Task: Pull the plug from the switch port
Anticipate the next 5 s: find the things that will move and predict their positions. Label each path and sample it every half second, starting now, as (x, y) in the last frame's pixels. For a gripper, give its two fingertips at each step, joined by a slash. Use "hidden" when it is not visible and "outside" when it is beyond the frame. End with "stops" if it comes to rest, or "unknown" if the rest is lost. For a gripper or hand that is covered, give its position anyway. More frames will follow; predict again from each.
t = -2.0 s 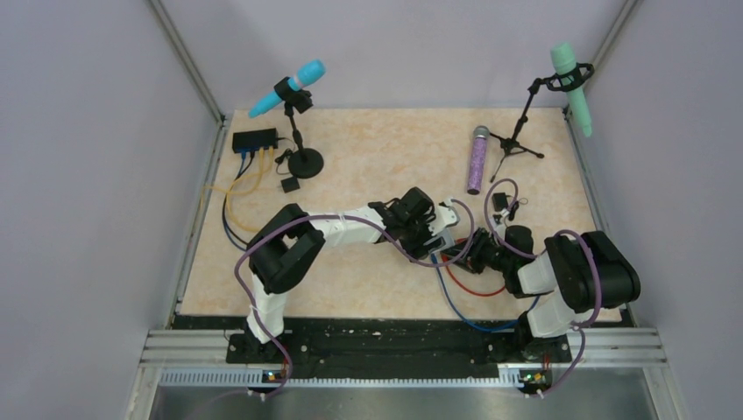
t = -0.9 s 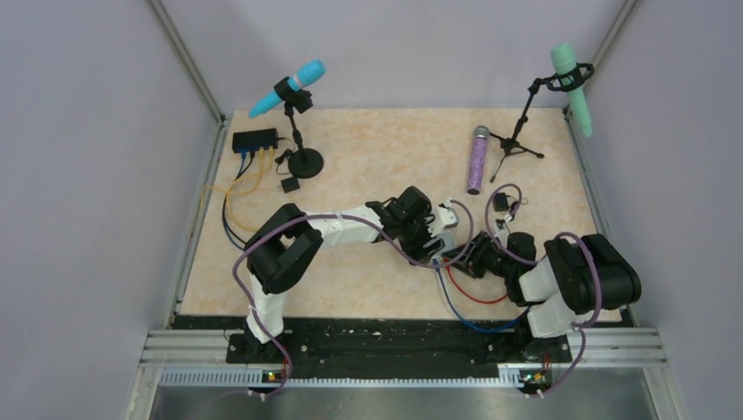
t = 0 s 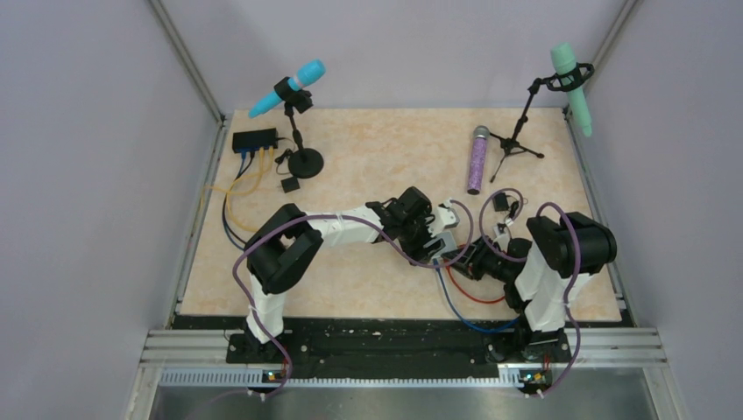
robot's right gripper: (443, 254)/(445, 258) (445, 248)/(448, 254) (460, 241)/(476, 253) (454, 253)/(462, 265) (450, 255)/(455, 262) (447, 255)/(449, 259) stops

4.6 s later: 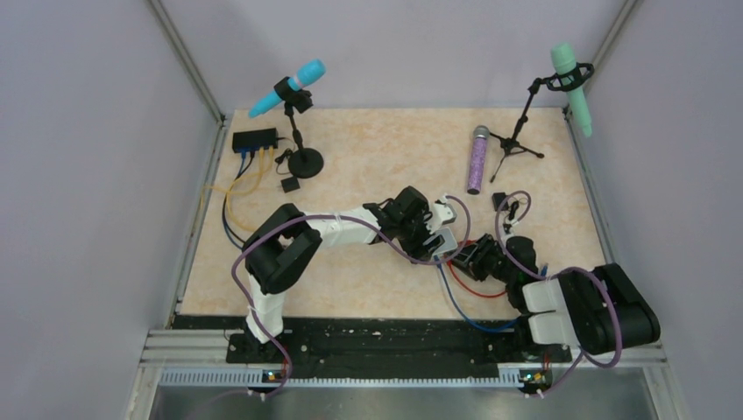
red ethernet cable: (485, 270) (485, 270) (485, 269) (486, 268) (486, 267) (487, 264) (488, 262) (489, 260) (490, 258) (493, 257) (503, 255)
robot's right gripper: (447, 253)/(451, 259) (448, 252)/(451, 257) (445, 252)/(447, 257) (444, 251)/(447, 256) (446, 251)/(446, 252) (445, 249)/(447, 253) (445, 251)/(446, 251) (443, 251)/(443, 251) (444, 247)/(444, 247) (451, 242)/(451, 242) (469, 252)/(470, 253)

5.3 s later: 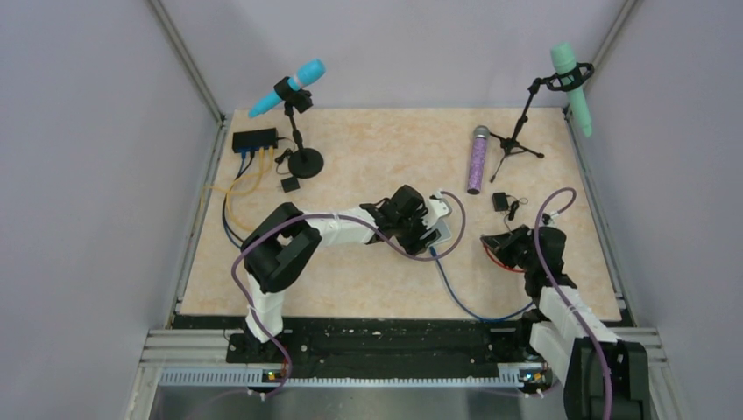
red ethernet cable: (513, 248) (521, 222) (516, 237) (513, 246) stops
robot's right gripper: (485, 239)/(485, 240) (496, 198)/(497, 198) (493, 204)/(494, 209) (488, 200)/(499, 212) (457, 253)/(467, 264) (443, 252)/(450, 261) (439, 249)/(445, 257) (432, 249)/(437, 255) stops

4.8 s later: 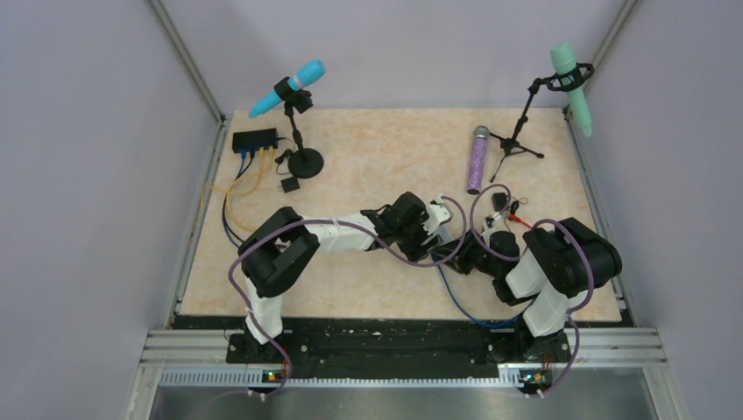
blue ethernet cable: (489, 297) (490, 298) (491, 298) (492, 299) (492, 299) (492, 299) (492, 299) (493, 300) (496, 301) (499, 301) (505, 294)
robot's right gripper: (432, 249)/(434, 252) (433, 250)/(435, 253) (433, 249)/(435, 253) (434, 250)/(436, 253) (435, 250)/(436, 253) (434, 250)/(436, 253) (435, 251)/(436, 253) (436, 253)/(436, 254) (439, 251)/(439, 252) (441, 262)/(442, 262) (456, 248)/(458, 248)

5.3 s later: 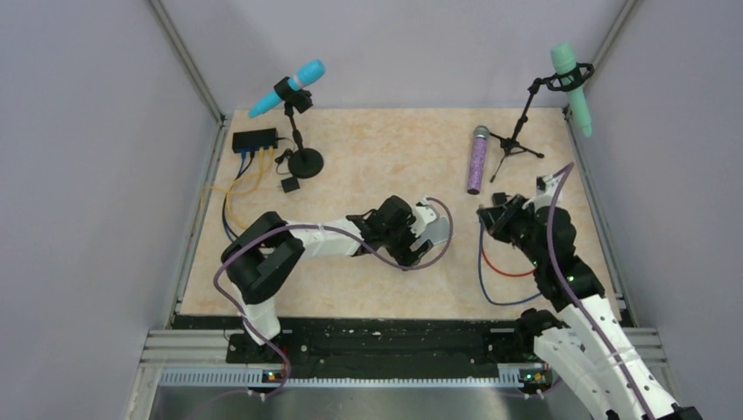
blue ethernet cable: (515, 276) (532, 252) (544, 234) (533, 247) (523, 260) stops
robot's left gripper: (401, 237)/(418, 261) (376, 215)/(403, 235) (368, 224)/(396, 241) (363, 231)/(392, 245) (354, 231)/(383, 243) (361, 238)/(390, 248) (380, 233)/(409, 241) (385, 228)/(414, 237) (389, 227)/(416, 234) (422, 219)/(446, 223) (390, 220)/(419, 222)
robot's right gripper: (482, 210)/(483, 211) (547, 142)/(549, 143) (520, 160)/(522, 160) (483, 182)/(505, 190) (484, 205)/(513, 214) (474, 239)/(499, 248) (477, 238)/(503, 246) (505, 215)/(536, 227) (510, 215)/(543, 227) (513, 215)/(545, 228) (478, 203)/(505, 207)

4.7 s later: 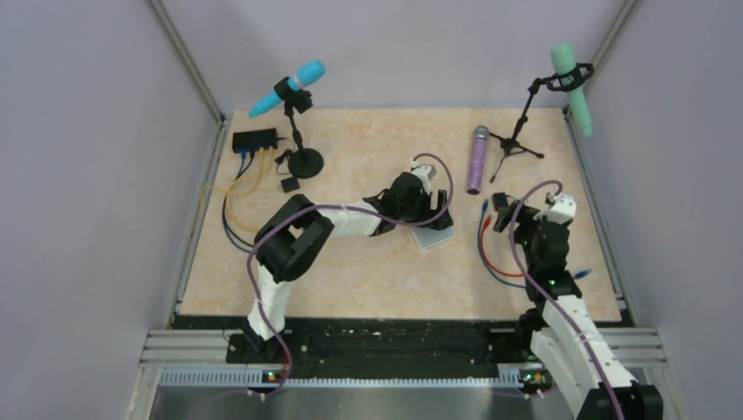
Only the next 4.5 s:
small white network switch: (433, 232) (436, 231) (444, 228) (457, 229) (463, 231) stops
robot's left gripper: (427, 217)/(452, 221) (391, 226)/(416, 226) (423, 233)/(441, 234) (442, 226)/(458, 228) (399, 201)/(430, 206) (269, 216)/(302, 202) (218, 234)/(244, 212) (220, 230)/(241, 213) (232, 231)/(242, 222) (243, 246)/(253, 237)
robot's right gripper: (503, 209)/(535, 219) (458, 217)/(480, 219) (449, 230)/(460, 231) (480, 225)/(489, 227) (454, 204)/(476, 209) (363, 223)/(384, 217) (334, 230)/(355, 223) (346, 246)/(366, 239) (353, 253)/(373, 246) (353, 254)/(374, 247)

